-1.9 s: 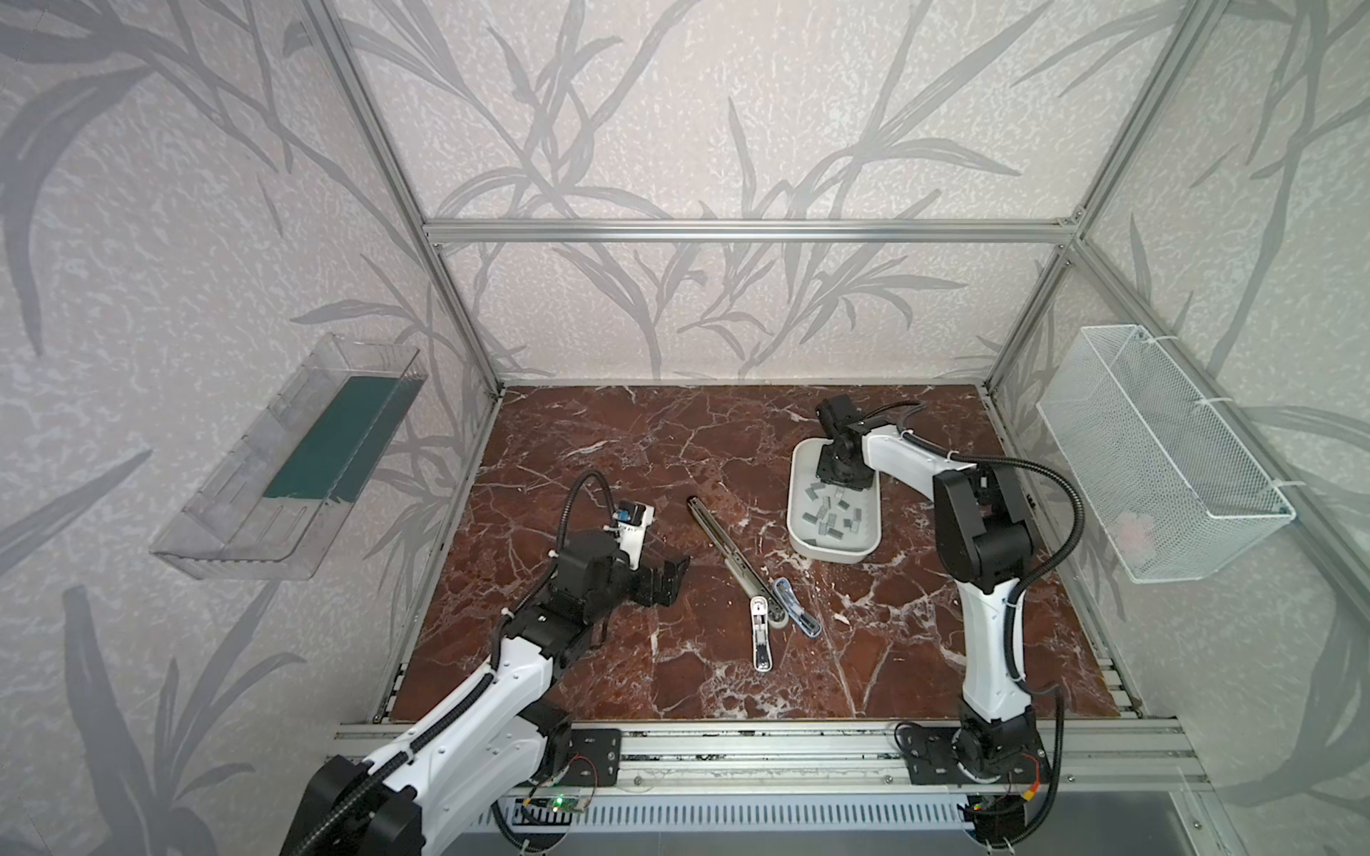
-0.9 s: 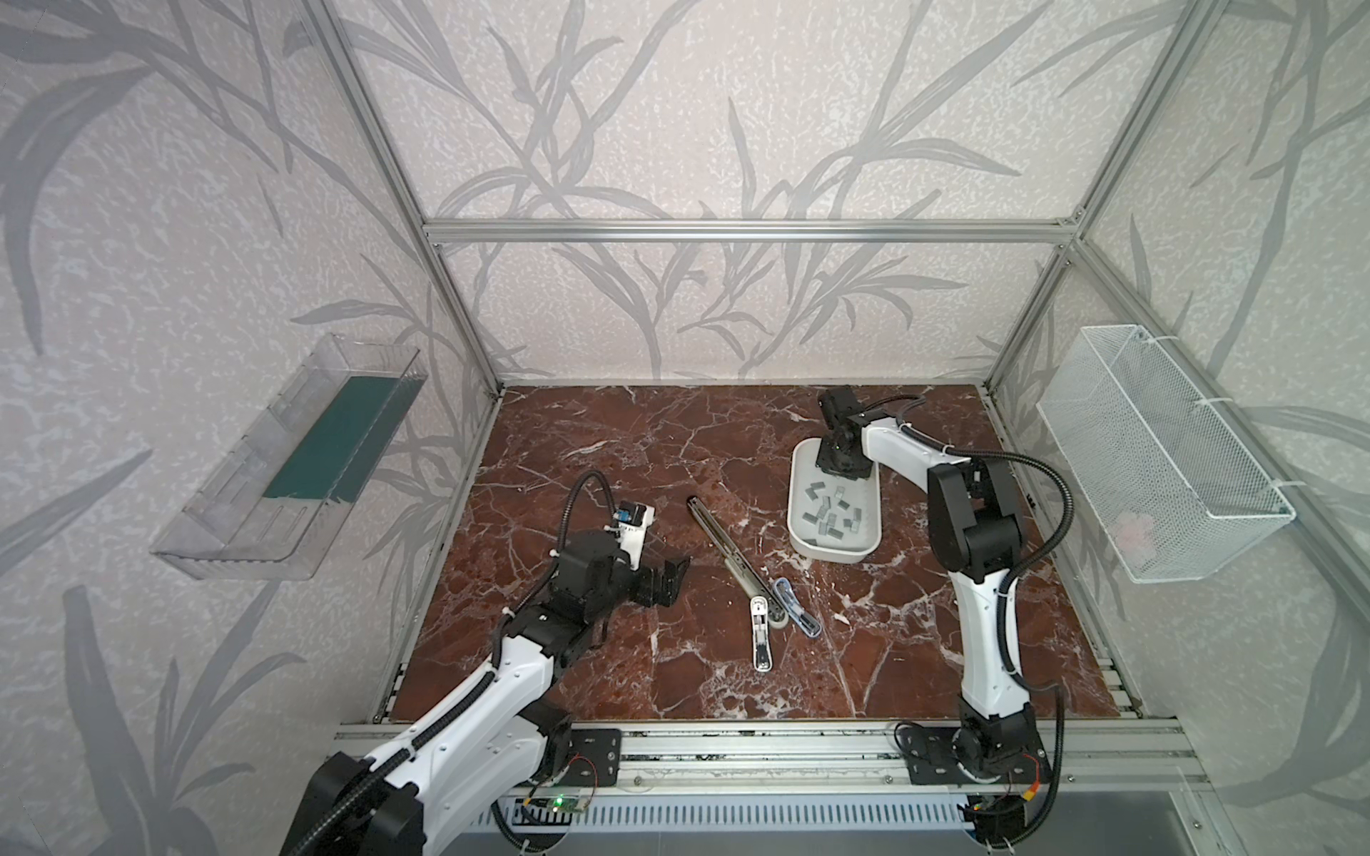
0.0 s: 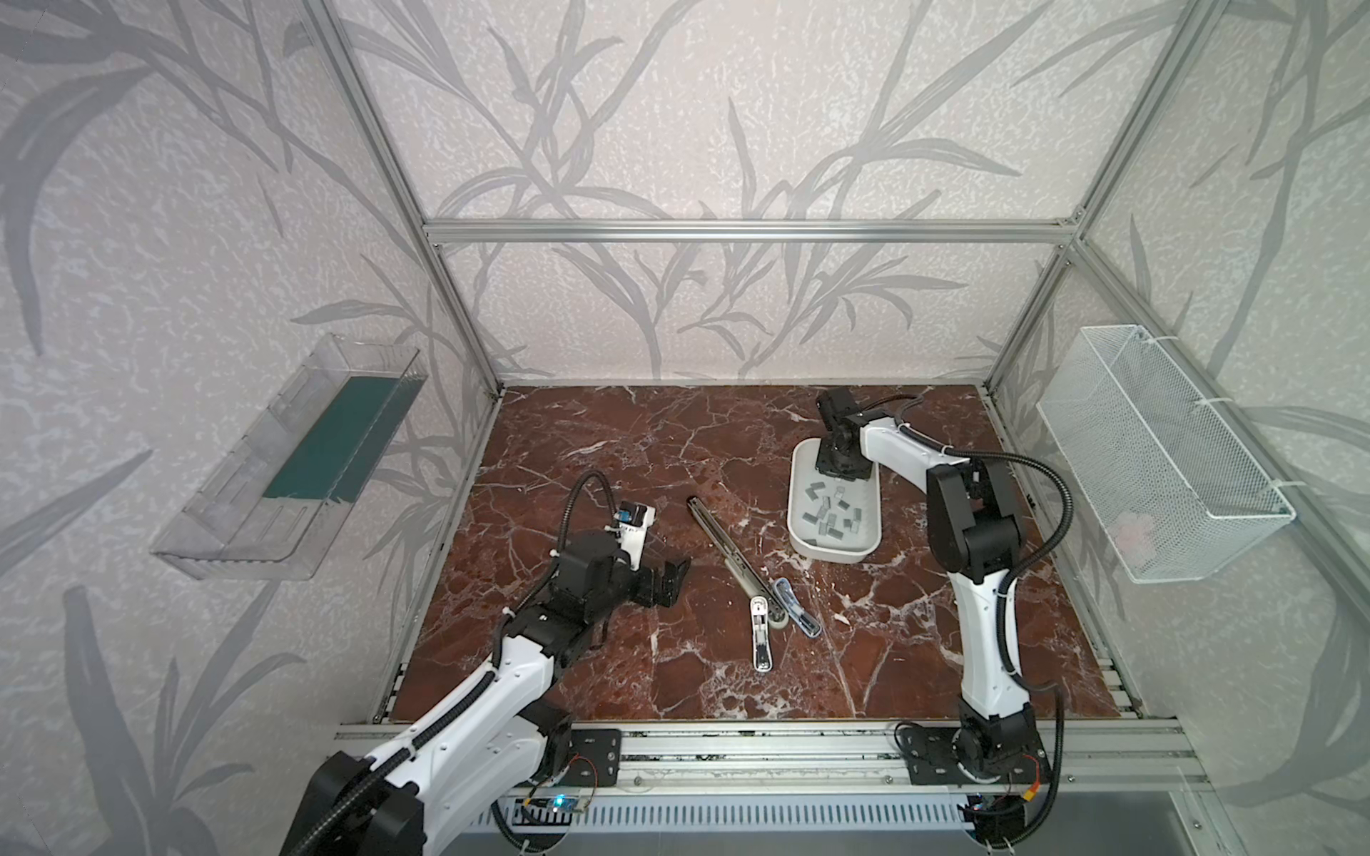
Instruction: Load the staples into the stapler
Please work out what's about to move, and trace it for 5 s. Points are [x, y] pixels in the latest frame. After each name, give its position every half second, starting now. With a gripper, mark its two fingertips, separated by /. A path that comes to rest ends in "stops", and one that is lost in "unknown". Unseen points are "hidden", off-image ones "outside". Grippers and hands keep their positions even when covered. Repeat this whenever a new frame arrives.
robot's left gripper: [642, 543]/[688, 561] [637, 547]/[684, 562] [626, 536]/[675, 529] [624, 539]/[673, 531] [624, 530]/[674, 525] [619, 520]/[670, 516] [614, 526]/[665, 522] [613, 525]/[665, 522] [610, 527]/[662, 524] stops
robot's right gripper: [837, 469]/[842, 471] [832, 474]/[837, 474] [801, 557]/[806, 554] [795, 592]/[800, 589] [796, 604]/[801, 600] [800, 613]/[804, 609] [801, 614]/[806, 610] [797, 618]/[801, 614] [793, 623]/[798, 619] [788, 614]/[793, 611] [798, 601]/[803, 598]

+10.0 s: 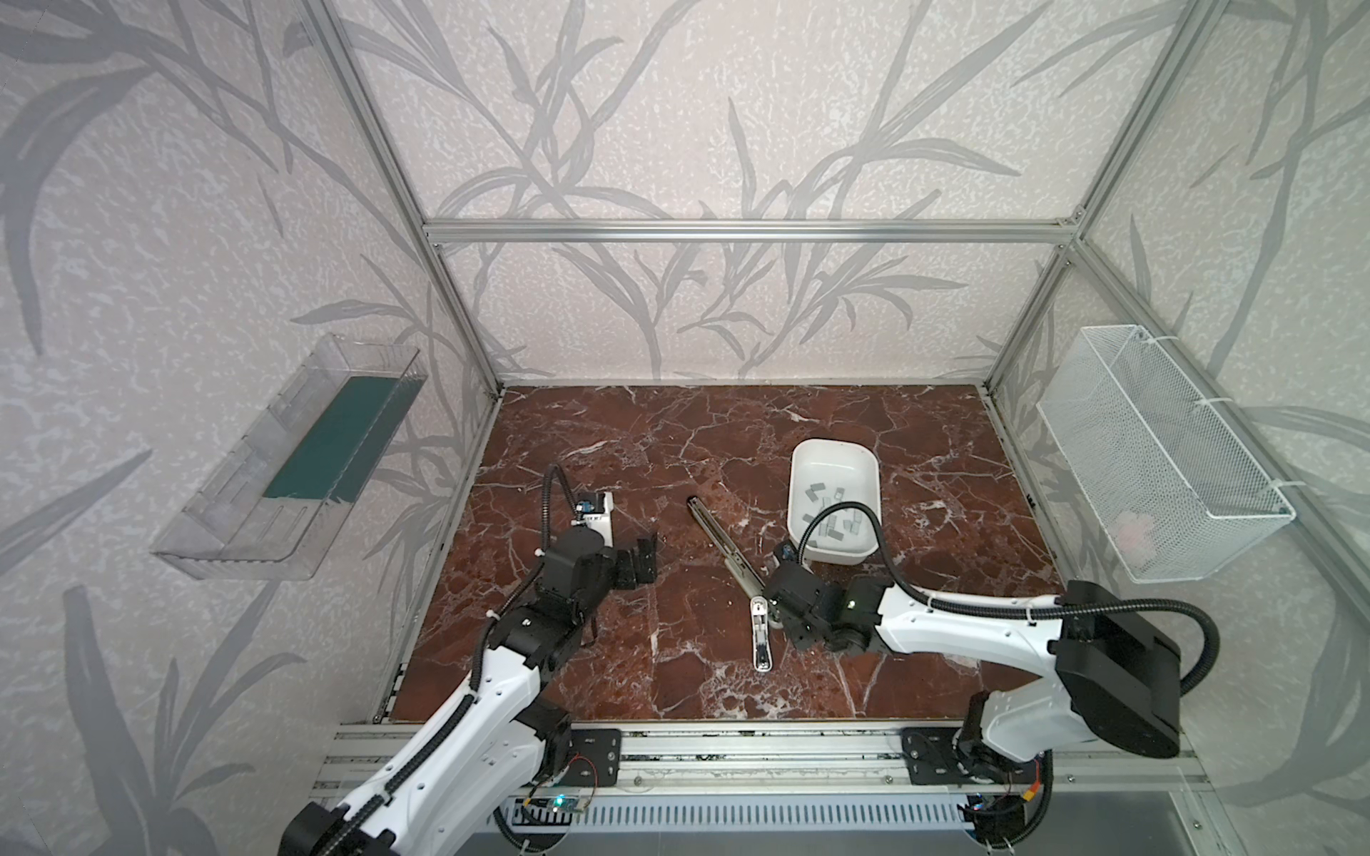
robot's left gripper: [600, 535]/[653, 535] [601, 523]/[655, 523] [607, 507]/[661, 508] [603, 507]/[657, 508] [603, 507]/[656, 508] [601, 508]/[655, 508] [600, 508]/[654, 508] [601, 509]/[654, 509] [598, 515]/[650, 506] [583, 535]/[634, 518] [563, 560]/[616, 543]
robot's right gripper: [789, 614]/[812, 602] [821, 509]/[844, 507] [820, 461]/[835, 461] [810, 477]/[822, 481] [810, 479]/[822, 484] [807, 472]/[820, 477] [811, 476]/[821, 478] [811, 476]/[817, 477] [813, 483]/[818, 483] [775, 536]/[780, 533] [765, 574]/[770, 571]

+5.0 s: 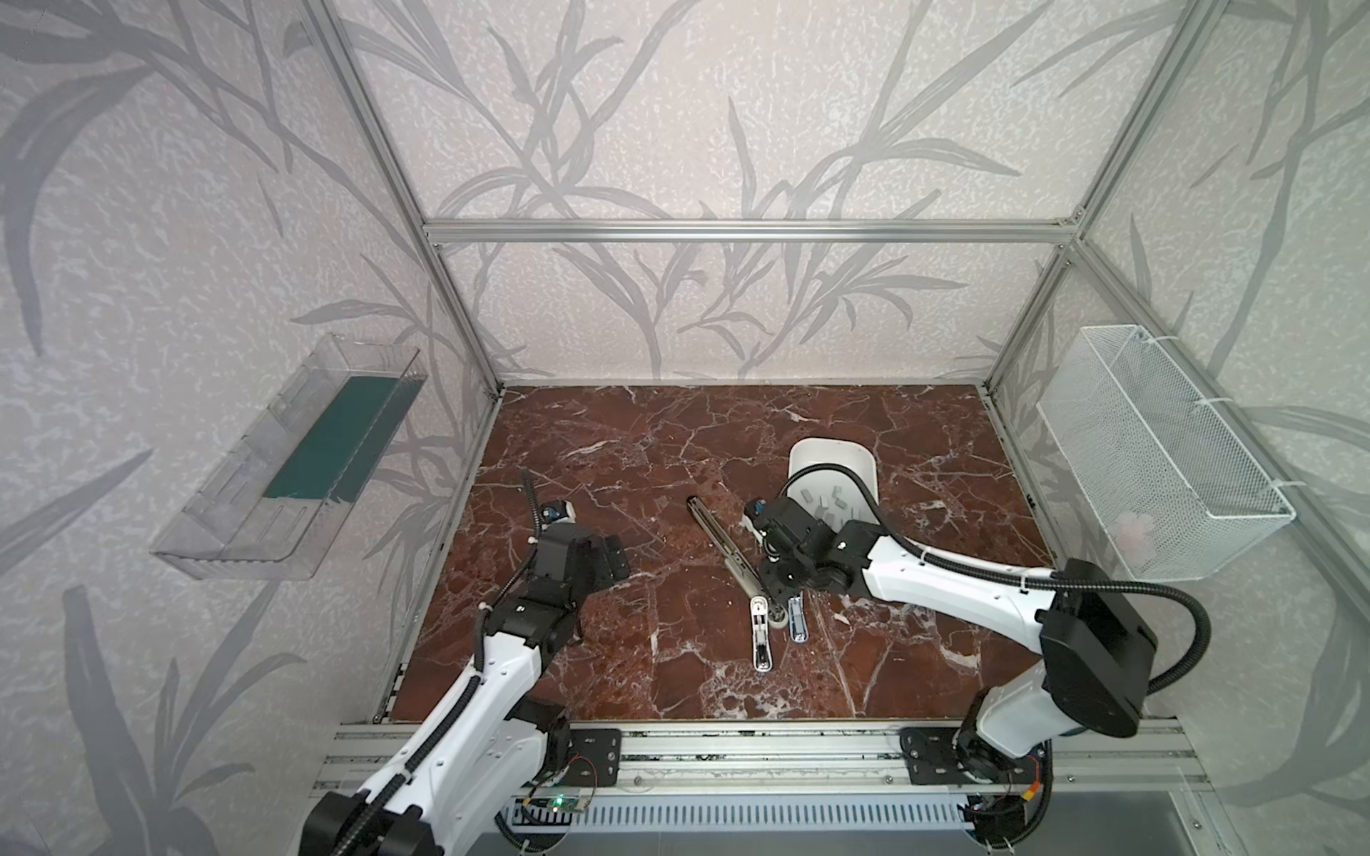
robot's left gripper: [563, 560]/[616, 543] [564, 561]/[618, 545] [564, 561]/[617, 545] [564, 562]/[617, 546] [564, 561]/[618, 546] [564, 560]/[617, 545] [564, 560]/[617, 544] [564, 559]/[617, 544] [564, 559]/[618, 544] [576, 535]/[629, 526] [579, 529]/[632, 522]
robot's right gripper: [765, 574]/[770, 571] [765, 585]/[770, 582] [761, 590]/[765, 587] [760, 591]/[764, 587] [759, 591]/[763, 587] [761, 593]/[765, 590] [768, 600]/[773, 596] [772, 609]/[784, 600] [781, 543]/[796, 537] [811, 469]/[825, 469] [800, 482]/[814, 479]

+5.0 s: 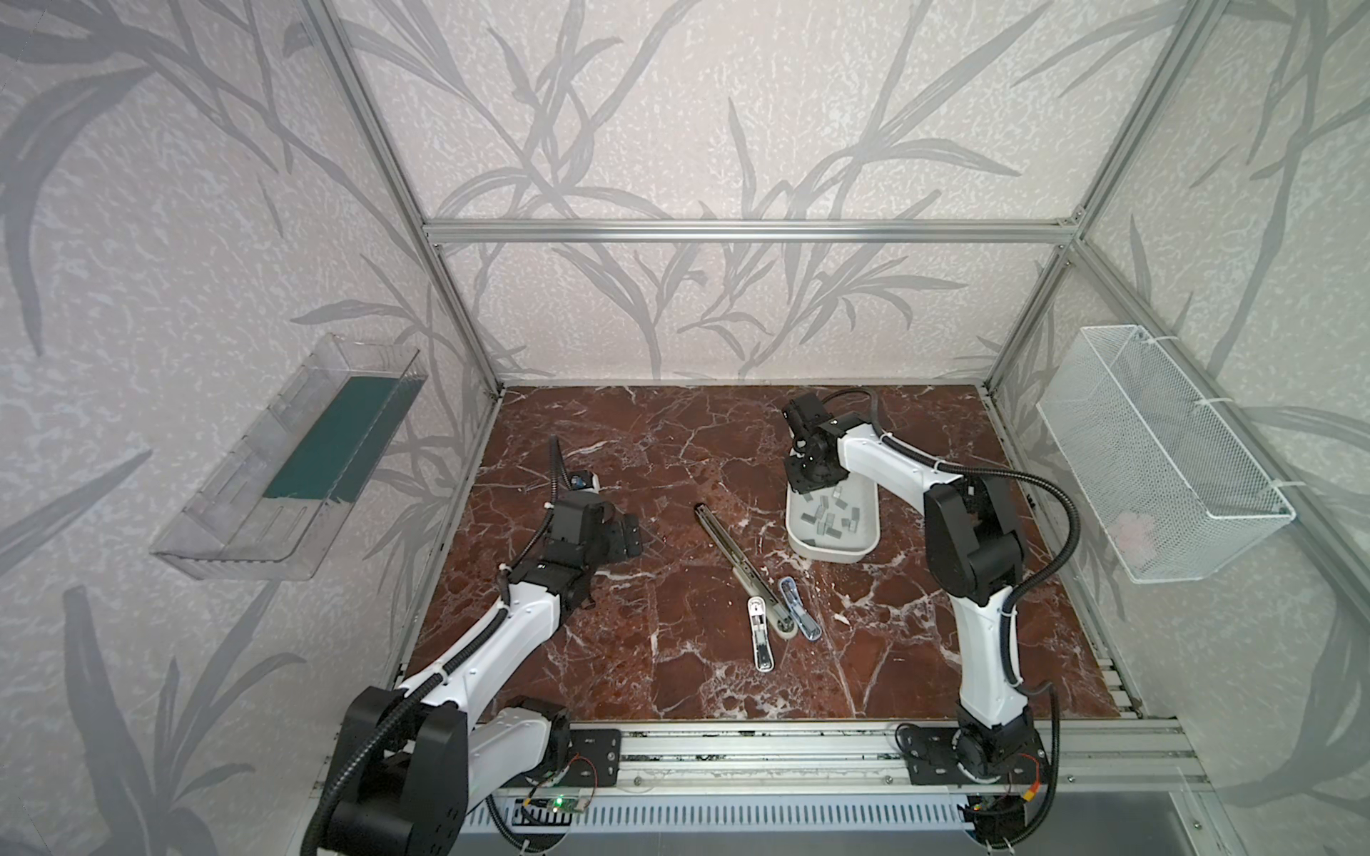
robot's left gripper: [579, 529]/[632, 522] [580, 529]/[633, 522] [580, 529]/[633, 522] [581, 527]/[634, 520] [583, 527]/[636, 519] [571, 555]/[622, 536] [561, 573]/[610, 550] stops
robot's right gripper: [800, 482]/[814, 479] [799, 490]/[812, 486] [799, 489]/[808, 486] [798, 490]/[803, 488] [808, 485]/[813, 484] [786, 532]/[791, 530] [764, 627]/[770, 625] [759, 640]/[765, 638] stops

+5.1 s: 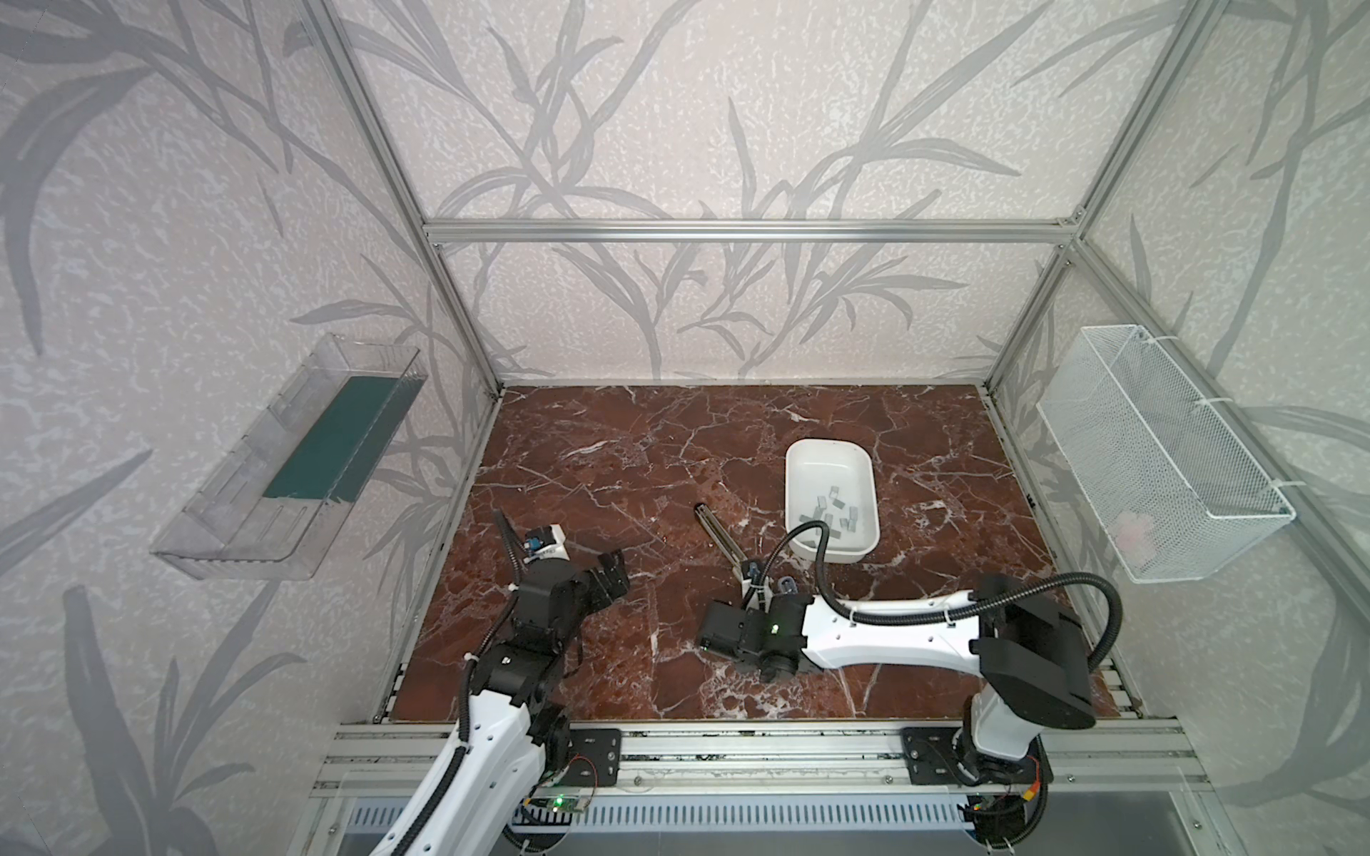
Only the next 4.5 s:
small white stapler: hidden hidden hidden hidden hidden [758, 633] [749, 635] [725, 637] [709, 638] [706, 638]
robot's left gripper: [571, 575]/[619, 553] [572, 575]/[619, 553] [572, 575]/[619, 553] [572, 575]/[619, 553] [572, 575]/[620, 553] [582, 572]/[628, 553] [612, 570]/[651, 555] [633, 582]/[669, 566] [638, 549]/[676, 532] [643, 539]/[681, 521]
robot's right gripper: [756, 637]/[762, 636] [757, 639]/[763, 638] [756, 640]/[762, 638] [756, 643]/[762, 641] [753, 649]/[766, 645] [751, 654]/[771, 647] [750, 660]/[760, 655] [715, 655]/[722, 649] [720, 621]/[739, 606] [757, 594]/[777, 581]

